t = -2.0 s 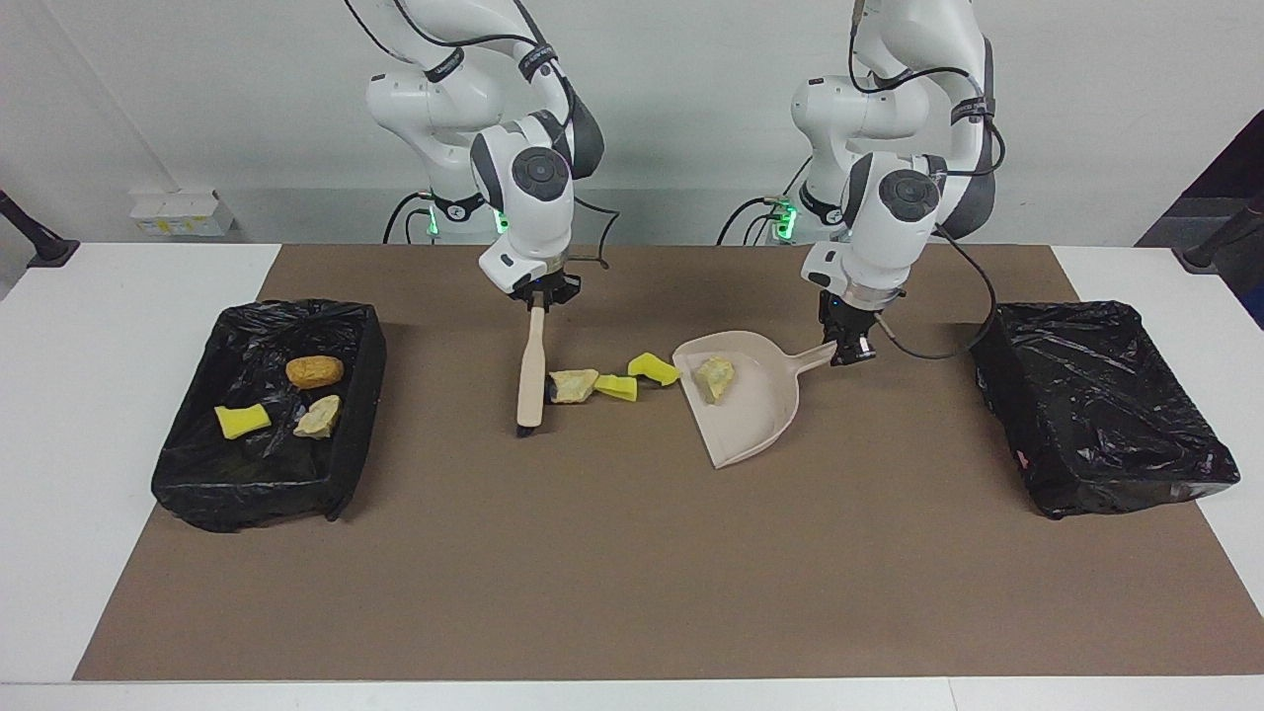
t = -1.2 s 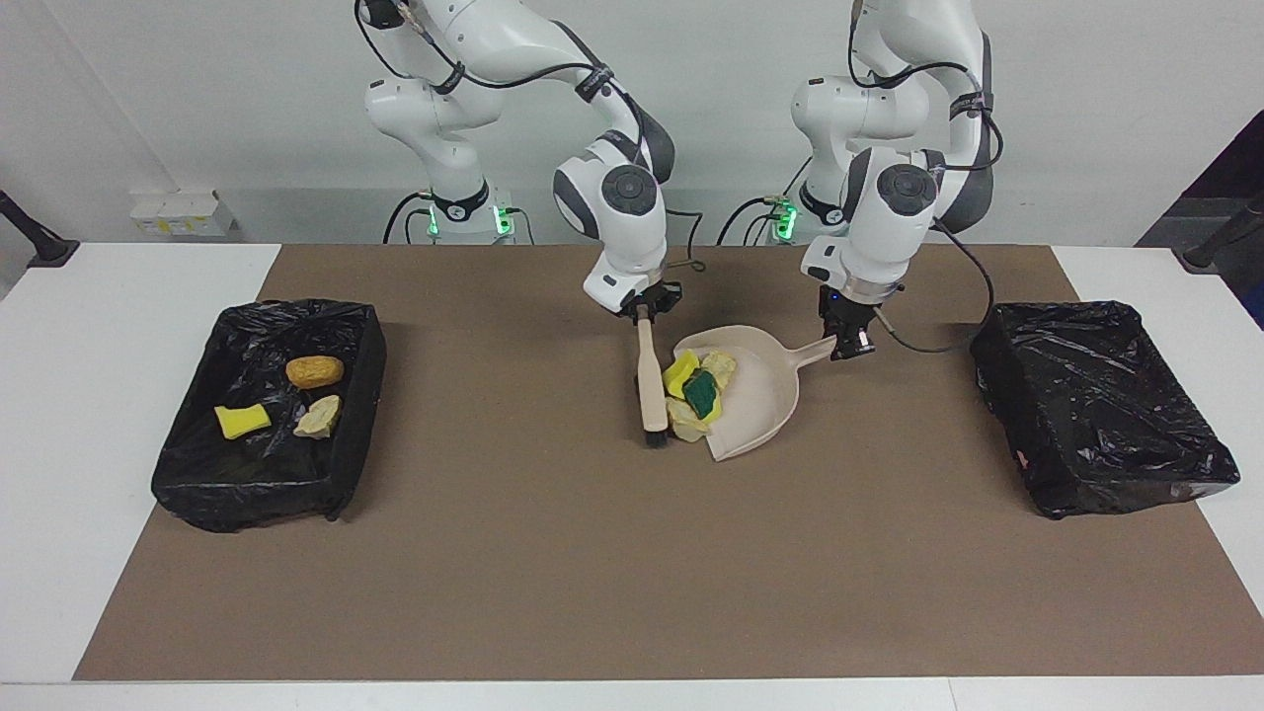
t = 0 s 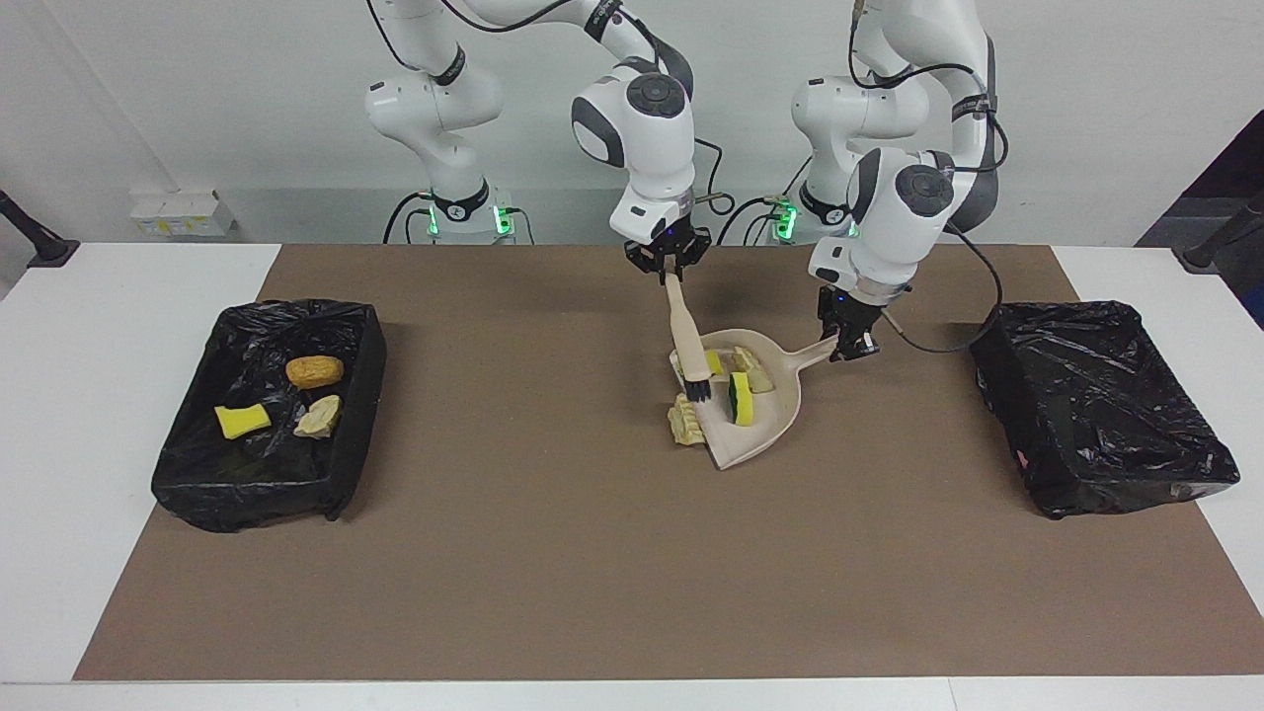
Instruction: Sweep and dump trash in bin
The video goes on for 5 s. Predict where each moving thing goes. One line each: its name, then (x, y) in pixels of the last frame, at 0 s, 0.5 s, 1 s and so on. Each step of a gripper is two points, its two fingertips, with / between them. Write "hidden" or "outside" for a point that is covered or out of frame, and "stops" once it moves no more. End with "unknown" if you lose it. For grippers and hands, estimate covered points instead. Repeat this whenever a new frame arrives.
beige hand brush: (685, 336) (672, 328) (633, 378) (682, 404) (707, 391) (706, 386) (698, 366) (682, 339) (675, 307) stops
beige dustpan: (747, 393) (754, 399) (753, 397) (754, 399) (759, 401) (773, 407) (802, 414) (888, 418) (1021, 402) (1141, 370) (1161, 345)
ridged bread piece: (687, 421) (695, 427) (693, 423) (711, 408) (734, 400) (745, 407) (779, 418) (871, 427) (1009, 414) (1132, 389) (1152, 371)
yellow-green sponge: (741, 397) (750, 403) (747, 401) (750, 403) (760, 403) (775, 409) (807, 416) (899, 416) (1030, 394) (1144, 361) (1169, 343)
yellow sponge piece: (707, 363) (709, 369) (705, 369) (712, 364) (726, 363) (735, 368) (760, 376) (838, 384) (961, 374) (1074, 353) (1095, 339)
pale food chunk: (752, 369) (760, 373) (756, 371) (760, 373) (765, 375) (777, 381) (800, 386) (874, 388) (997, 373) (1108, 342) (1133, 321)
robot's left gripper: (826, 346)/(835, 360) (831, 347)/(842, 362) (831, 347)/(841, 362) (833, 347)/(843, 362) (835, 348)/(846, 362) (847, 352)/(859, 366) (861, 353)/(873, 368) (940, 340)/(957, 353) (1049, 311)/(1071, 321) (1142, 270)/(1165, 277) (1176, 242)/(1201, 246)
robot's right gripper: (663, 283)/(678, 280) (651, 275)/(665, 272) (603, 318)/(617, 314) (643, 361)/(656, 356) (671, 335)/(684, 330) (668, 337)/(682, 333) (661, 308)/(675, 304) (656, 285)/(670, 283) (669, 248)/(682, 249) (671, 263)/(684, 264) (670, 266)/(685, 266)

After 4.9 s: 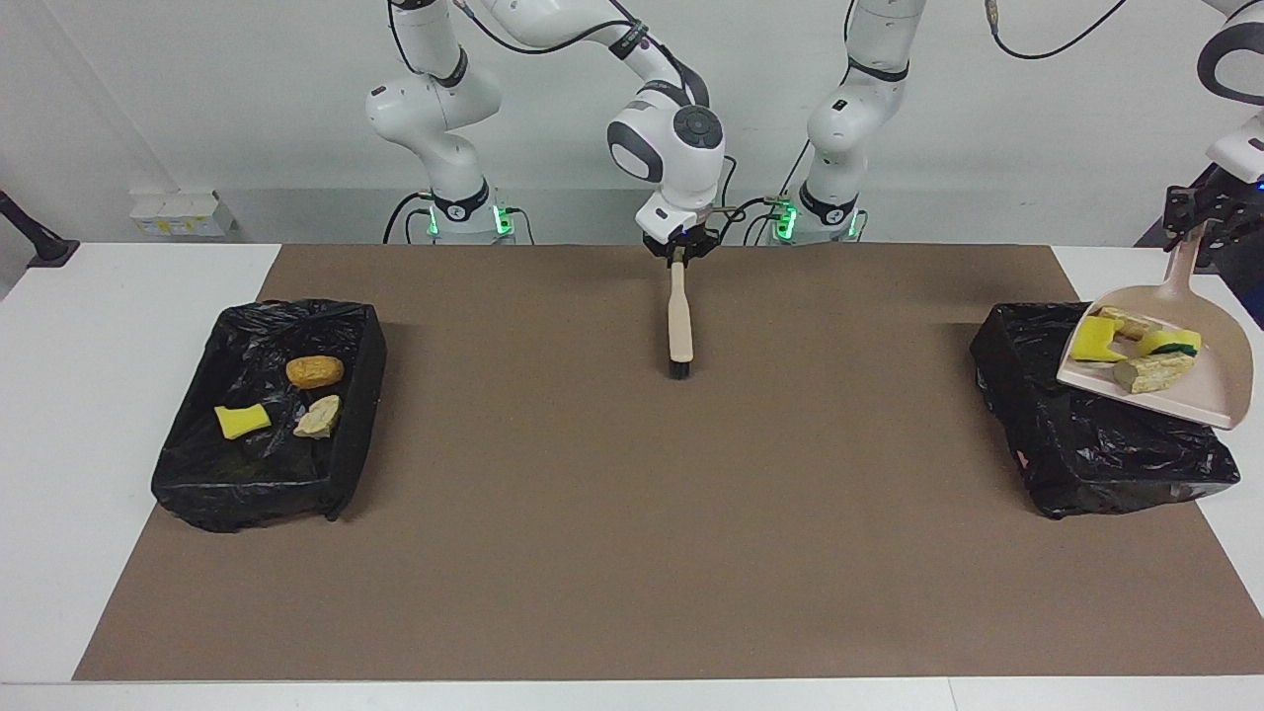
beige dustpan: (1161, 346) (1161, 342) (1150, 342) (1172, 326) (1187, 323) (1148, 349) (1002, 400) (830, 450) (708, 480) (682, 477) (678, 476)
ridged bread piece: (1153, 371) (1146, 367) (1069, 410) (1070, 427) stops
yellow-green sponge: (1169, 344) (1171, 338) (1117, 378) (1116, 381) (1120, 390) stops
yellow sponge piece: (1096, 340) (1090, 334) (1044, 351) (1036, 348) stops
pale food chunk: (1134, 322) (1132, 314) (1091, 345) (1081, 355) (1076, 359) hidden (1076, 359) stops
robot's left gripper: (1172, 246)/(1196, 251) (1192, 235)/(1218, 240) (1216, 236)/(1242, 245) (1253, 220)/outside outside outside (1037, 283)/(1065, 292) (834, 339)/(858, 344) (711, 378)/(732, 381) (681, 383)/(700, 386) (678, 379)/(728, 383)
robot's right gripper: (670, 266)/(684, 266) (656, 265)/(700, 266) (585, 262)/(640, 267) (479, 253)/(538, 259) (470, 252)/(530, 258) (408, 255)/(475, 262) (349, 268)/(418, 274) (321, 269)/(392, 275) stops

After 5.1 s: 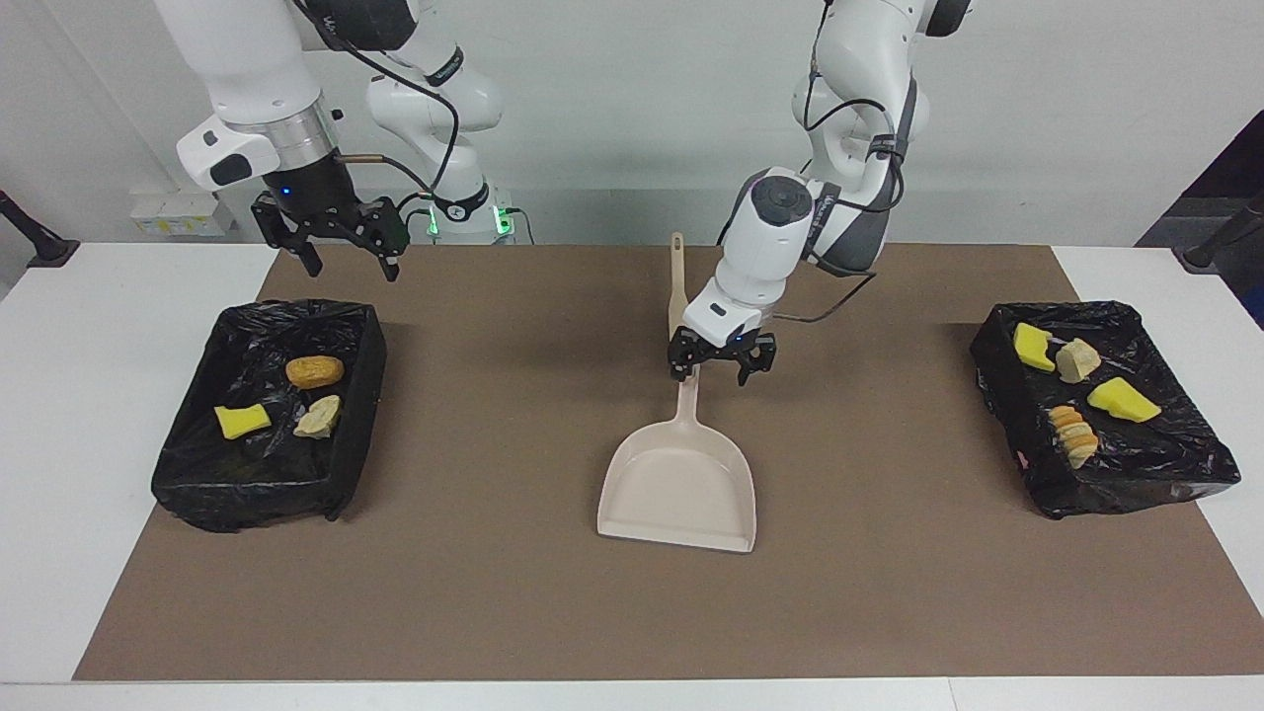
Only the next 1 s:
robot's left gripper: (686, 379)/(739, 383) (820, 357)/(880, 362) (926, 293)/(992, 300)

